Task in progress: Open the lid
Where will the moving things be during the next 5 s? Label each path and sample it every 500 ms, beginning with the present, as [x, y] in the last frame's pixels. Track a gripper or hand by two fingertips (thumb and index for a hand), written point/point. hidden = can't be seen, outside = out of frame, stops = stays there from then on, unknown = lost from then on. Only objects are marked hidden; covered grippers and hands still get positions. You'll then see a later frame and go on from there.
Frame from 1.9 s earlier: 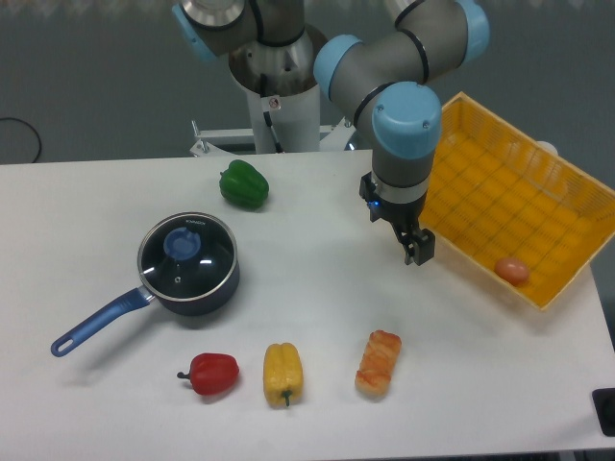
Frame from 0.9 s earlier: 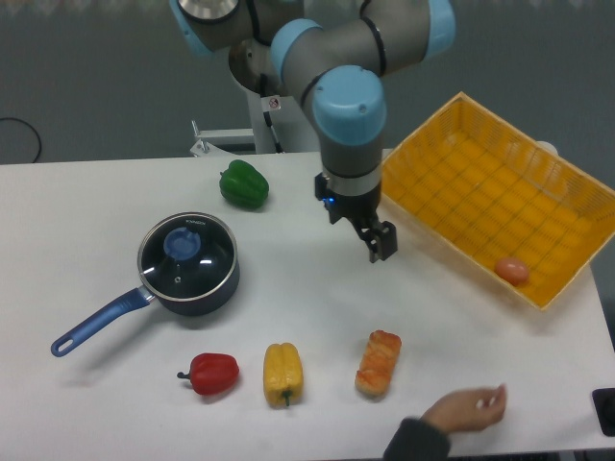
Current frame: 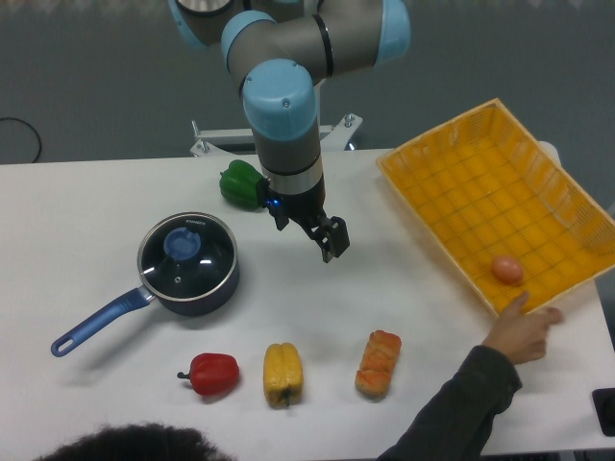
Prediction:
yellow plastic basket: [502, 206] [521, 215] [518, 267] [473, 297] [394, 356] [253, 440] [42, 442] [14, 354] [3, 300] [1, 264] [0, 258]
brown egg: [506, 270] [553, 229] [520, 229] [394, 238] [297, 298] [211, 399] hidden hidden hidden [53, 281] [48, 288]
human hand: [526, 294]/[561, 316] [516, 305]/[549, 313] [476, 362]/[521, 374] [421, 411]/[464, 422] outside outside outside outside outside outside outside
gripper: [326, 257]/[284, 227] [325, 257]/[281, 228] [324, 257]/[281, 228] [324, 256]/[280, 228] [323, 255]/[280, 226] [323, 255]/[280, 226] [322, 253]/[279, 224] [322, 253]/[279, 224] [313, 251]/[270, 222] [270, 246]/[230, 215] [251, 244]/[212, 213]

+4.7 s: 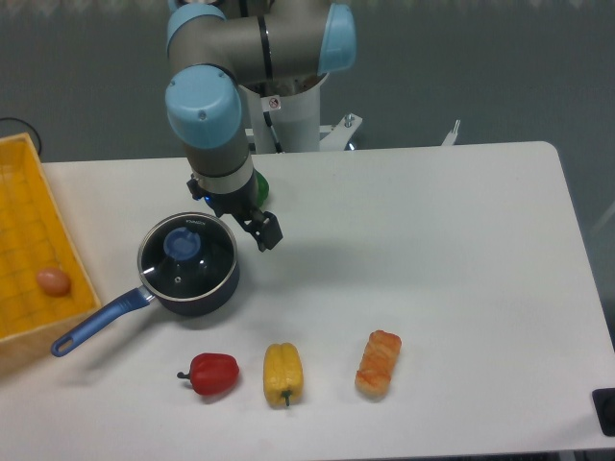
yellow plastic basket: [0, 252] [0, 261] [0, 259] [0, 259] [0, 265] stops
brown egg: [53, 281] [46, 291] [34, 302] [36, 300] [28, 306] stops
gripper: [265, 245]/[225, 214] [242, 243]/[203, 211] [214, 246]/[174, 215] [204, 261]/[167, 229] [192, 256]/[158, 224] [190, 257]/[157, 224] [194, 255]/[163, 222] [195, 261]/[164, 228] [195, 262]/[164, 229] [198, 260]/[168, 227] [197, 259]/[171, 230]

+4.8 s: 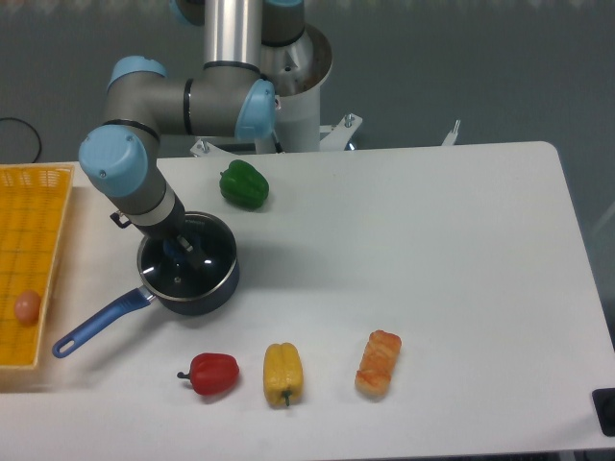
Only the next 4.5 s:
glass lid with blue knob: [186, 255] [186, 254] [186, 253] [187, 253] [197, 254] [232, 255] [267, 256] [305, 252] [343, 244] [368, 239]
gripper: [197, 259]/[170, 229] [196, 258]/[173, 232] [195, 258]/[174, 235] [195, 259]/[174, 236] [204, 260]/[182, 237] [230, 261]/[207, 238] [276, 262]/[251, 239] [319, 259]/[295, 234] [357, 250]/[334, 223] [381, 246]/[359, 219]

